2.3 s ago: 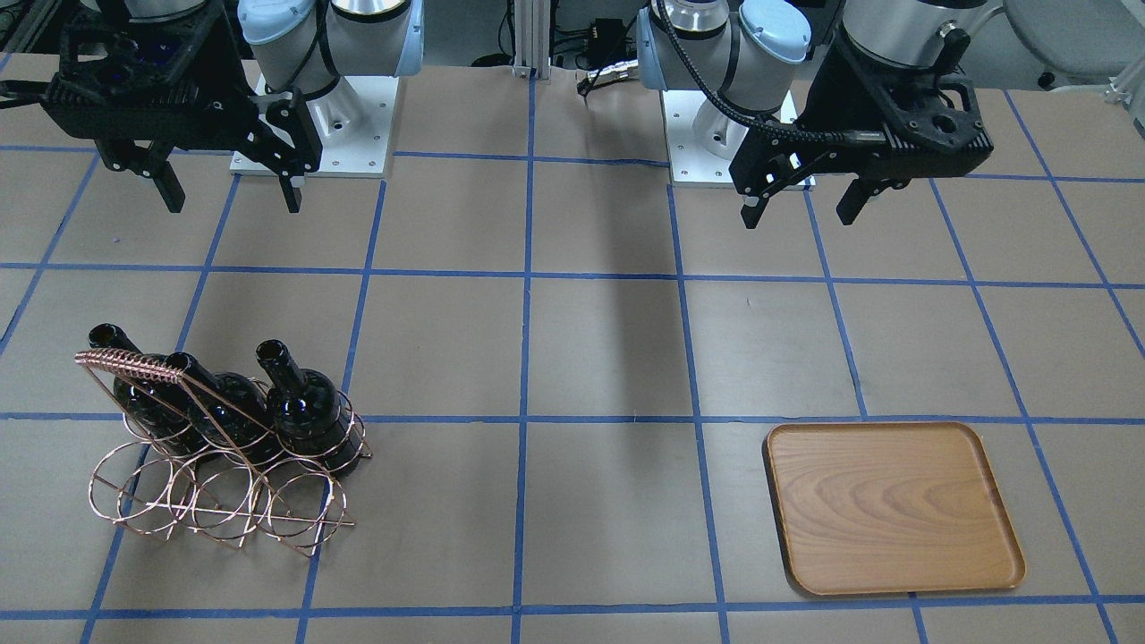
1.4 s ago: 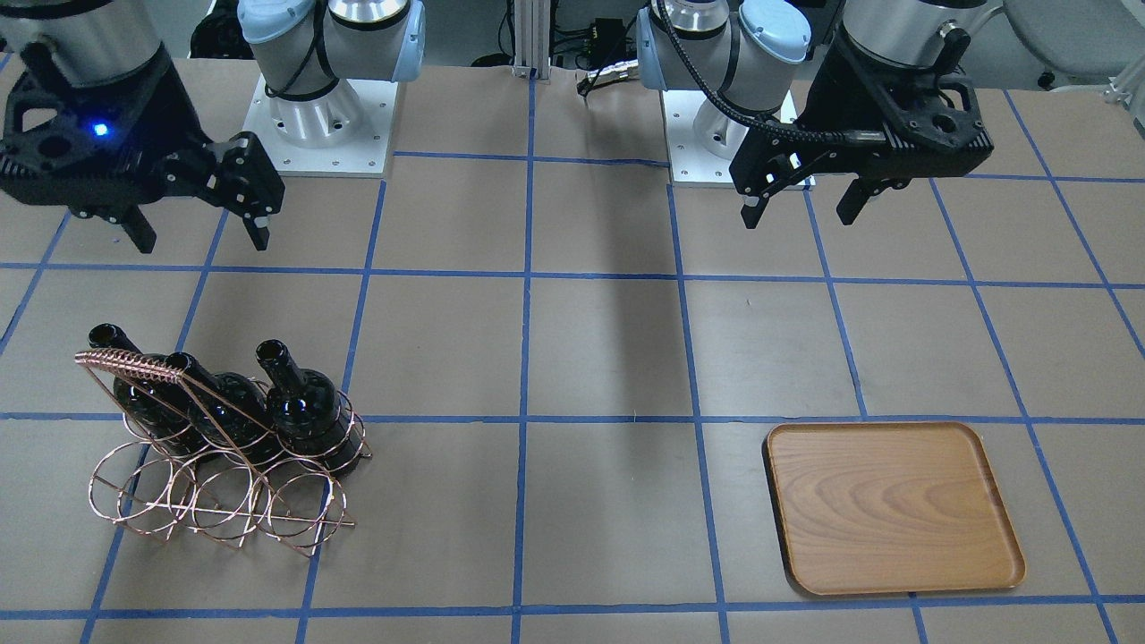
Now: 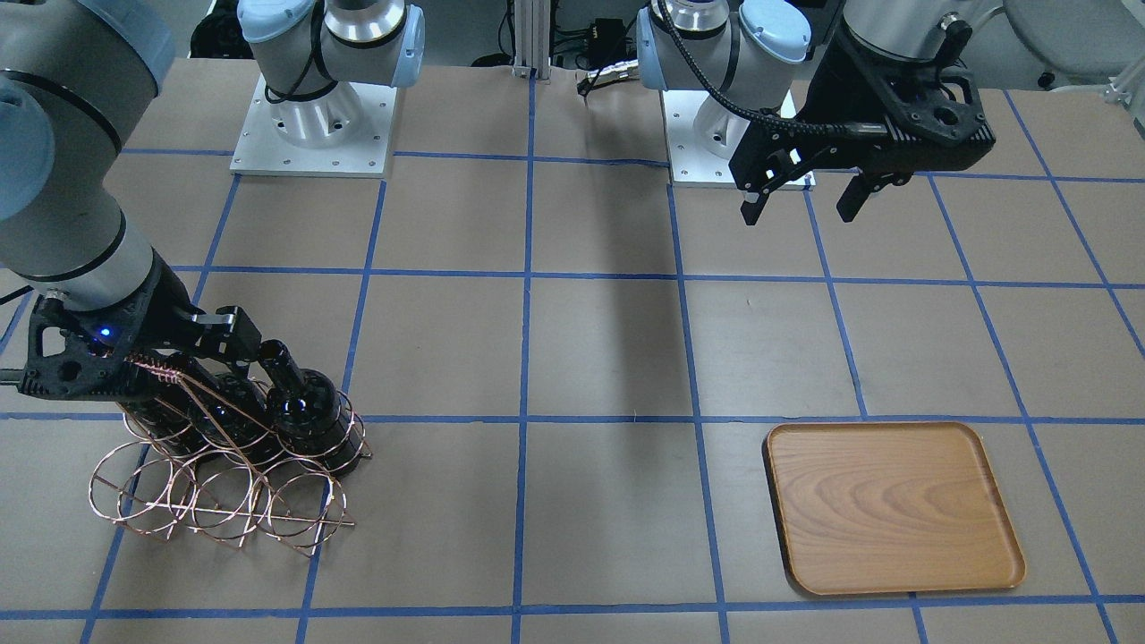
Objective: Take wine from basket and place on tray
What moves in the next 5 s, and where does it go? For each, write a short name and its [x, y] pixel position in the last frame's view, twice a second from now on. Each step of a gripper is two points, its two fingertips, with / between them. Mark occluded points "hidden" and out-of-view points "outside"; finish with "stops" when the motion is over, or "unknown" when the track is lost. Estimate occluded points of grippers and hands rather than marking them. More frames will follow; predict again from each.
dark wine bottle: [225, 410] [225, 410] [225, 410] [225, 410] [221, 406] [206, 387] [252, 334] [356, 270] [460, 303] [551, 345] [560, 342]
robot's right gripper: [237, 353]/[153, 353] [210, 354]/[153, 353] [205, 356]/[165, 355] [199, 364]/[164, 364] [209, 368]/[175, 370] [179, 350]/[141, 352] [141, 236]/[99, 235] [312, 185]/[275, 180] [503, 264]/[473, 257] [552, 288]/[525, 281] [559, 285]/[532, 279]

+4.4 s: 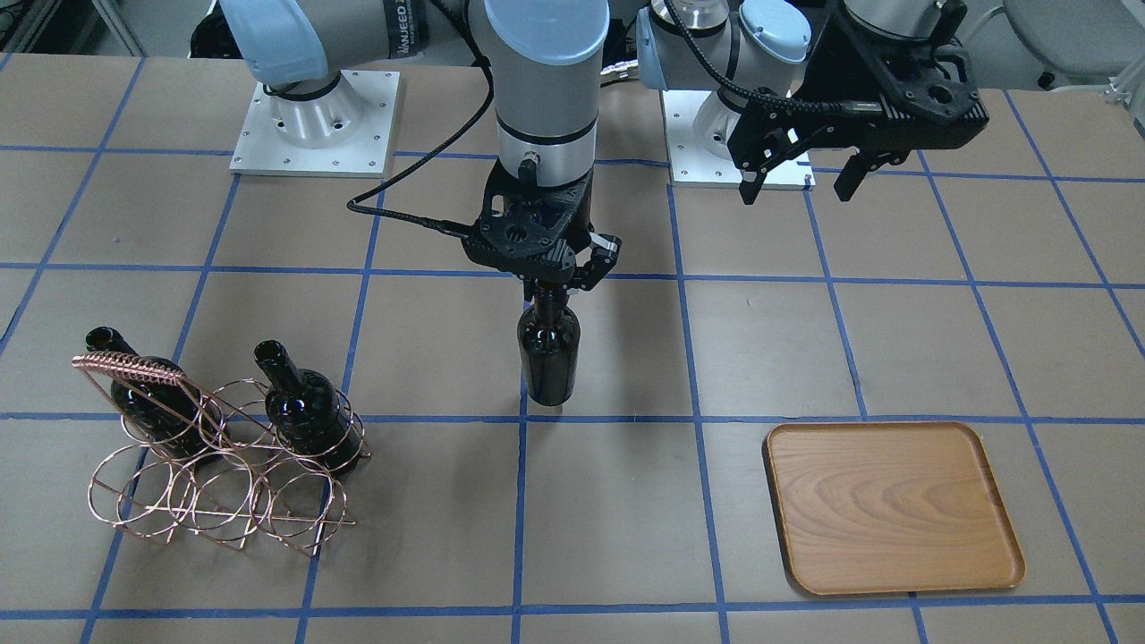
dark wine bottle: [549, 345] [559, 342] [560, 340] [560, 340] [560, 340] [560, 340] [560, 340] [560, 340] [560, 340] [568, 344] [578, 351]
robot's left gripper: [842, 183]/[751, 195] [843, 182]/[752, 195] [844, 182]/[753, 196] [841, 183]/[751, 196] [798, 200]/[710, 217] [674, 229]/[588, 242] [618, 262]/[537, 270] [603, 275]/[534, 279] [590, 274]/[548, 276] [584, 280]/[550, 281] [580, 293]/[550, 294]
robot's right gripper: [549, 288]/[521, 281] [559, 285]/[533, 279] [557, 286]/[527, 278] [579, 284]/[508, 267] [494, 264]/[407, 252] [355, 198]/[252, 198] [346, 194]/[244, 197] stops

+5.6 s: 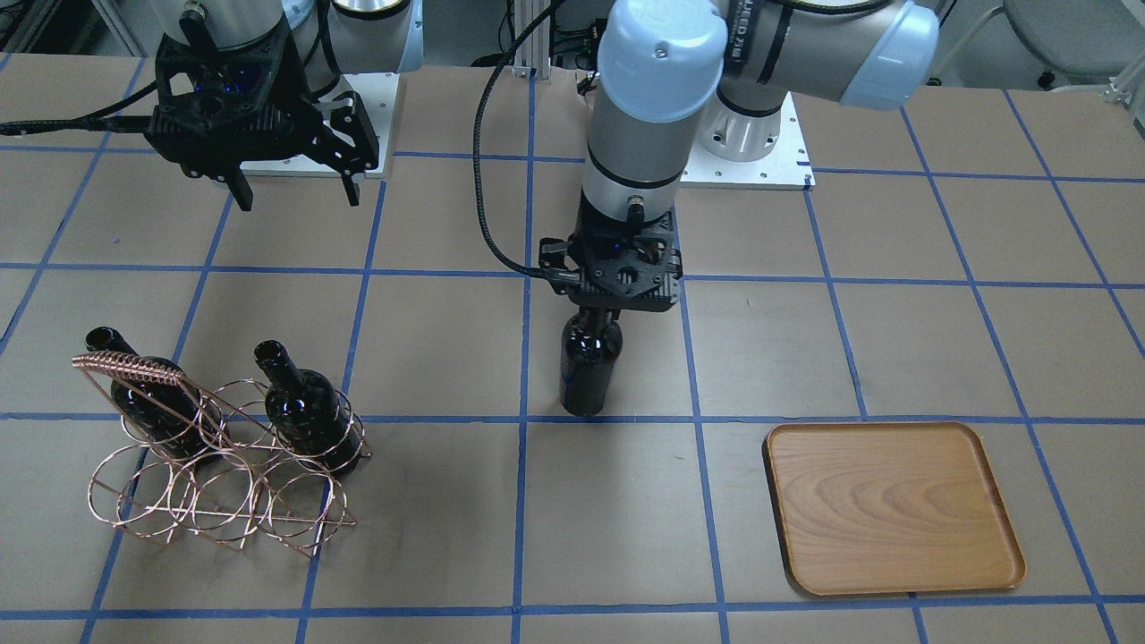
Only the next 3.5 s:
dark wine bottle: [590, 358] [722, 396] [853, 434] [929, 460] [929, 470] [930, 479] stops
robot's left gripper: [618, 306]/[590, 306] [805, 355]/[773, 355] [989, 372]/[958, 373] [1009, 381]/[979, 382] [1020, 387]/[973, 388] [1058, 328]/[965, 331] [924, 216]/[829, 226] [793, 195]/[699, 205]
robot's right gripper: [349, 194]/[248, 198] [347, 194]/[246, 197] [346, 195]/[245, 198] [342, 192]/[241, 195] [338, 190]/[235, 192] [333, 190]/[230, 191] stops

